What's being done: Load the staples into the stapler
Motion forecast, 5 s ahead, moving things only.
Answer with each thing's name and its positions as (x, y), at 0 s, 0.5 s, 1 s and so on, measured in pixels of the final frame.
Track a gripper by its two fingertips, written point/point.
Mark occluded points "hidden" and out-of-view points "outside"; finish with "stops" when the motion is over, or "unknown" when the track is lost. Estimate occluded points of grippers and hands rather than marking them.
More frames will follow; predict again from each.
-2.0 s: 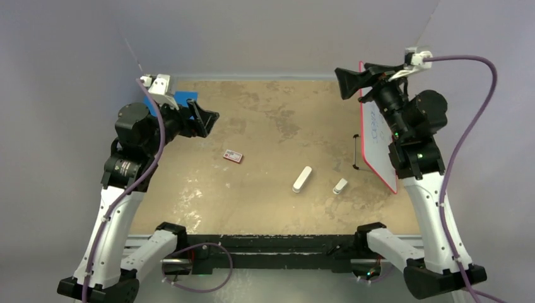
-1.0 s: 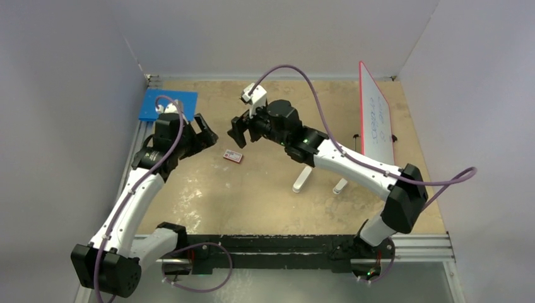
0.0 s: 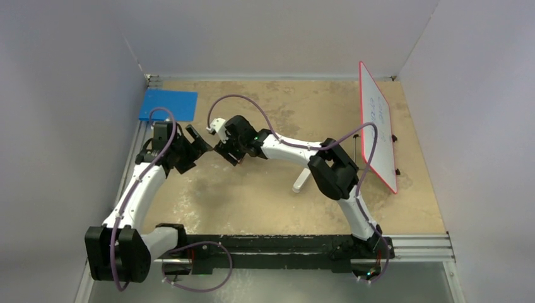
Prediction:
red and white staple box sleeve: (233, 156) hidden (238, 162) hidden hidden (247, 180) stops
robot's left gripper: (196, 163)/(212, 148) (188, 165)/(204, 149) (191, 171)/(206, 155) (209, 180)/(222, 165) (226, 179)/(234, 168) (237, 177)/(242, 169) (240, 179)/(242, 176) (241, 179)/(243, 175) (241, 181)/(244, 177) (240, 179)/(243, 175) (241, 174)/(244, 170)
robot's right gripper: (227, 159)/(236, 146) (231, 163)/(236, 153) (237, 165)/(240, 158) (254, 181)/(256, 173) (251, 181)/(254, 171) (249, 186)/(249, 178) (248, 186)/(248, 178) (245, 185)/(245, 176) (245, 189)/(246, 175) (256, 185)/(257, 174) (257, 183)/(257, 175)

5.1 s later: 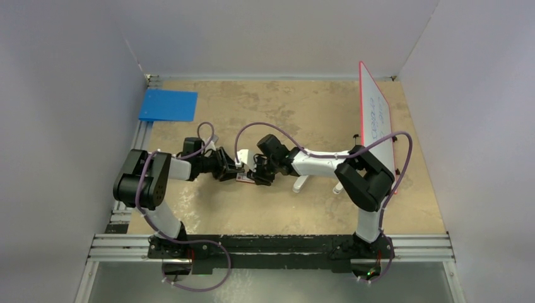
red and white staple box sleeve: (246, 177) (246, 177) (244, 174) (238, 172) (228, 170) stops
robot's left gripper: (241, 174)/(244, 170) (240, 175)/(241, 173) (238, 171)/(239, 171) (231, 169)/(232, 168) (218, 167)/(218, 166) (213, 170)/(219, 164) (201, 151)/(209, 145) (187, 141)/(200, 135) (199, 147)/(213, 139) (208, 154)/(219, 146) (214, 162)/(223, 152)
robot's right gripper: (257, 183)/(257, 175) (256, 182)/(257, 174) (256, 180)/(257, 172) (257, 179)/(258, 172) (259, 179)/(261, 169) (255, 176)/(261, 161) (237, 138)/(254, 121) (244, 131)/(262, 120) (246, 154)/(262, 149) (254, 179)/(269, 176) (249, 181)/(262, 180)

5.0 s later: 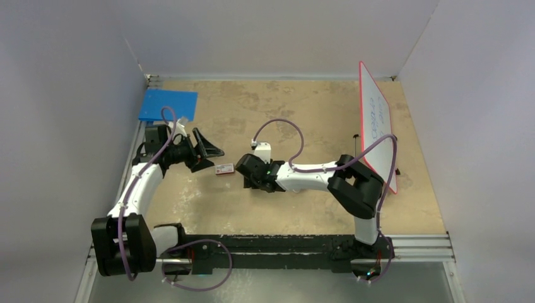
long white stapler: (303, 179) (303, 179) (303, 179) (303, 179) (303, 179) hidden (288, 178) (277, 180) (272, 178) (270, 175) (270, 168)
robot's left gripper: (215, 162)/(223, 152) (215, 162)/(224, 152) (216, 160)/(224, 152) (209, 157)/(222, 150) (216, 156)/(228, 152) (222, 157)/(233, 152) (245, 178)/(252, 173) (256, 199)/(262, 195) (263, 195)/(267, 192) (266, 191)/(268, 190) (265, 185)/(266, 184)
robot's right gripper: (249, 180)/(262, 180) (252, 173)/(264, 174) (251, 168)/(266, 169) (267, 153)/(291, 157) (295, 173)/(310, 179) (295, 181)/(302, 184) (284, 178)/(290, 180) (273, 180)/(279, 182) (267, 180)/(273, 182) (266, 178)/(272, 180) (267, 172)/(273, 174)

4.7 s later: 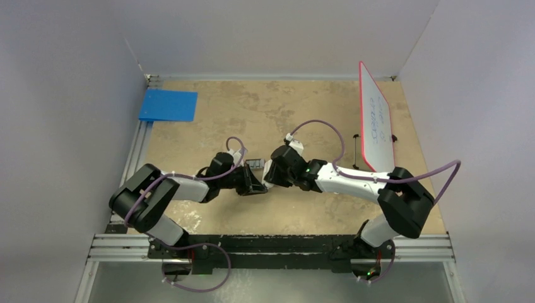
long white stapler: (269, 173) (270, 165) (269, 163) (268, 163) (267, 163) (267, 162) (271, 160) (271, 160) (271, 164) (272, 168) (274, 169)
robot's left gripper: (266, 190)/(267, 189) (265, 181)/(266, 180) (264, 180)/(265, 180) (263, 180)/(263, 180) (263, 181)/(264, 181) (265, 179)/(266, 179) (266, 179)/(267, 179) (264, 178)/(265, 178) (263, 181)/(264, 181) (266, 188)/(267, 188) (268, 190)/(268, 190)
robot's right gripper: (266, 179)/(272, 180) (268, 170)/(274, 171) (268, 171)/(274, 171) (265, 169)/(271, 169) (265, 170)/(279, 173) (262, 173)/(274, 176) (268, 173)/(273, 174) (277, 164)/(282, 166) (280, 158)/(286, 160) (284, 153)/(289, 156) (286, 150)/(292, 153)

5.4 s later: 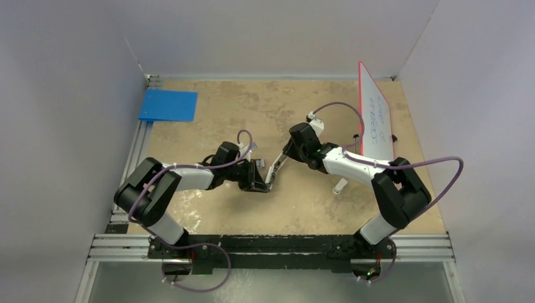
long white stapler: (276, 170) (274, 176) (272, 175) (272, 172) (278, 167) (280, 161) (280, 157) stops
robot's left gripper: (267, 191)/(269, 190) (264, 197)/(266, 196) (264, 195)/(265, 195) (262, 193)/(264, 192) (254, 188)/(259, 185) (247, 184)/(257, 181) (245, 186)/(256, 182) (242, 184)/(256, 180) (240, 181)/(254, 177) (240, 180)/(255, 177) (262, 183)/(273, 184)
robot's right gripper: (286, 149)/(293, 152) (283, 157)/(295, 162) (277, 155)/(290, 160) (276, 154)/(282, 156) (283, 146)/(290, 148) (279, 141)/(286, 141) (278, 139)/(287, 139) (275, 133)/(293, 133) (310, 142)/(325, 146) (320, 163)/(337, 169) (314, 150)/(329, 157)

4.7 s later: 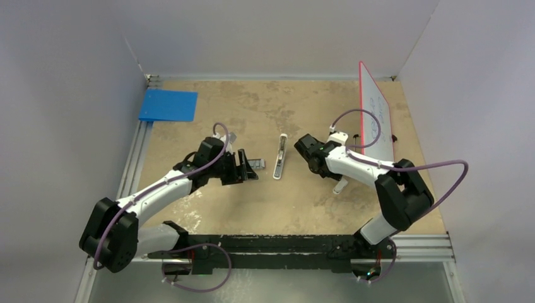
small white stapler: (340, 186) (340, 186) (340, 186) (340, 186) hidden hidden hidden (294, 191) (294, 191) hidden hidden
robot's left gripper: (244, 180)/(257, 177) (274, 183)/(284, 185) (319, 183)/(329, 188) (333, 184)/(344, 193) (337, 183)/(341, 187) (294, 188)/(299, 190) (285, 192)/(296, 194) (270, 189)/(285, 191) (245, 192)/(258, 189) (247, 195)/(260, 193) (251, 198)/(265, 196)
robot's right gripper: (323, 166)/(339, 173) (307, 133)/(322, 139) (321, 110)/(334, 118) (322, 109)/(335, 117) (323, 115)/(336, 122) (312, 125)/(325, 131) (304, 128)/(318, 134) (301, 133)/(315, 139) (284, 182)/(299, 186) (284, 195)/(299, 201) (290, 192)/(298, 196)

